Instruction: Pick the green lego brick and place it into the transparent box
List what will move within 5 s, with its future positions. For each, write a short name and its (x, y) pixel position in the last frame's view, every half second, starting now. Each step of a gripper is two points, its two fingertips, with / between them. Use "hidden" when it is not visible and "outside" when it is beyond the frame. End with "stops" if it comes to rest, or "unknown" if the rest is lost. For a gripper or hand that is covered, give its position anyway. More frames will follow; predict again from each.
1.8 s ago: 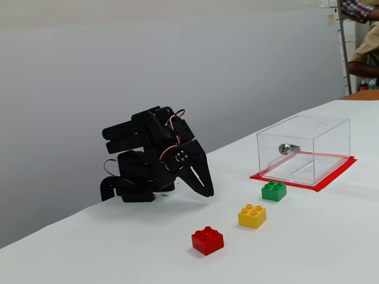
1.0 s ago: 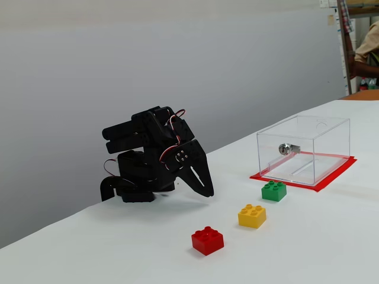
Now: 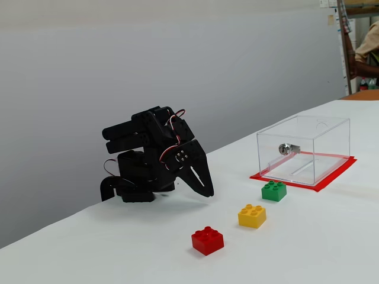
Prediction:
black robot gripper: (208, 196)/(213, 195) (208, 196)/(213, 195) (208, 196)/(213, 195) (208, 195)/(213, 194) (208, 183)/(213, 182) (226, 165)/(230, 164) (244, 151)/(247, 149) (261, 154)/(263, 152) (265, 164)/(268, 160) (256, 184)/(273, 167) (264, 189)/(280, 171)

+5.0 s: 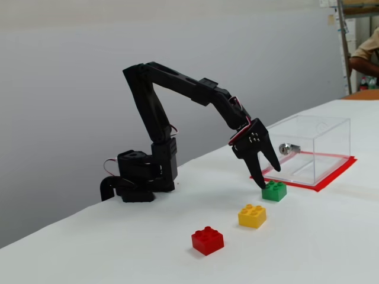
green lego brick: (274, 191) (274, 191) (276, 189) (277, 184) (274, 167) (271, 150) (271, 134) (279, 118) (281, 102) (297, 106) (303, 111)
black robot gripper: (264, 189)/(280, 171) (269, 199)/(285, 182) (274, 198)/(285, 183) (278, 194)/(284, 180) (276, 176)/(281, 162) (274, 158)/(279, 145) (275, 140)/(278, 128) (285, 122)/(285, 114) (288, 106)/(285, 99) (306, 109)/(300, 102) (312, 114)/(306, 108)

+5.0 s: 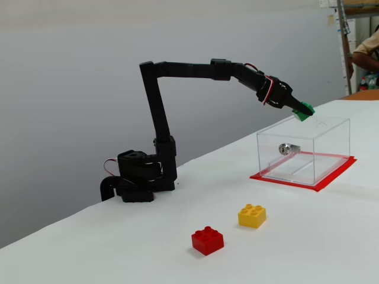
green lego brick: (303, 111) (305, 136) (307, 155) stops
black robot gripper: (312, 114)/(306, 108) (312, 115)/(303, 106) (311, 114)/(301, 106) (303, 109)/(301, 106) (288, 109)/(288, 107) (265, 117)/(268, 114) (240, 130)/(244, 128) (227, 143)/(232, 140) (221, 172)/(226, 170) (221, 180)/(226, 179) (212, 191)/(216, 190)

